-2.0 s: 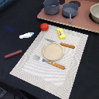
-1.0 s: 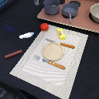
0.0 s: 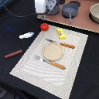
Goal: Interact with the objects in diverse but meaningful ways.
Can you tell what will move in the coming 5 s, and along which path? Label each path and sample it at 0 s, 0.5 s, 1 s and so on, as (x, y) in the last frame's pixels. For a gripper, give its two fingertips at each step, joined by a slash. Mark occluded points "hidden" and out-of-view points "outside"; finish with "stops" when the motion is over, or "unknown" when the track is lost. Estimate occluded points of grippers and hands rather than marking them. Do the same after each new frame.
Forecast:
red tomato: (44, 27) (44, 27) (44, 27) (44, 27) (44, 27) (44, 27) (46, 25) (48, 20) (49, 14) (52, 17) (55, 23)
gripper: (45, 17)/(49, 10) (44, 23)/(45, 15) (45, 25)/(44, 17) (45, 29)/(44, 21) (46, 29)/(45, 22) (46, 30)/(44, 23) (46, 29)/(45, 24) (49, 22)/(48, 18) (51, 15)/(49, 11) (54, 18)/(52, 14) (56, 24)/(55, 20)

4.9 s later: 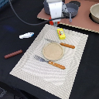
red tomato: (54, 21) (56, 30) hidden hidden hidden (53, 47) (53, 46) (54, 47) (54, 48) stops
gripper: (56, 23)/(55, 18) (58, 33)/(57, 27) (56, 44)/(56, 38) (53, 48)/(53, 42) (55, 51)/(56, 43) (63, 45)/(62, 34) (65, 31)/(64, 21) (61, 20)/(59, 10) (54, 11)/(52, 2) (50, 5)/outside (48, 3)/outside

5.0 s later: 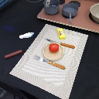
gray two-handled pot: (52, 6) (52, 6) (52, 6) (52, 6) (52, 6) (52, 6) (52, 6) (52, 6) (53, 6) (54, 5) (56, 4)
gripper: (48, 3)/outside (45, 2)/outside outside outside (44, 1)/outside (45, 3)/outside (45, 6)/(54, 3) (45, 8)/(54, 6) (45, 8)/(55, 6) (48, 6)/(53, 4) (51, 4)/(51, 4)

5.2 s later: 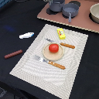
gray two-handled pot: (57, 4) (55, 2) (50, 5) (47, 11) (42, 15) (37, 19) (34, 21) (31, 22) (29, 23) (29, 23) (28, 24)
gripper: (51, 3)/(51, 3) outside (43, 3)/(44, 2) (40, 9)/(40, 8) (35, 13)/(35, 13) (27, 15)/(27, 15) (24, 18)/(24, 18) (22, 19)/(22, 19) (21, 21)/(21, 21) (19, 20)/(23, 19) (10, 11)/(23, 9)

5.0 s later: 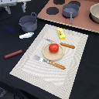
gripper: (10, 11)/(23, 9) (10, 12)/(24, 10) (11, 16)/(25, 14) (11, 22)/(25, 19) (11, 27)/(24, 22) (12, 29)/(23, 23) (15, 29)/(26, 23) (19, 27)/(29, 21) (21, 32)/(31, 25) (19, 39)/(26, 30) (16, 44)/(21, 34)

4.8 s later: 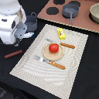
brown sausage: (13, 54) (13, 54) (13, 54) (13, 54) (13, 54) (13, 54) (13, 54) (13, 55) (15, 55) (18, 55) (22, 54)
gripper: (17, 42)/(22, 33) (15, 45)/(20, 35) (15, 48)/(18, 37) (13, 50)/(14, 39) (10, 53)/(11, 42) (9, 55)/(11, 44) (10, 56)/(12, 45) (10, 57)/(11, 50) (10, 57)/(11, 55) (12, 56)/(13, 53) (18, 55)/(18, 53)

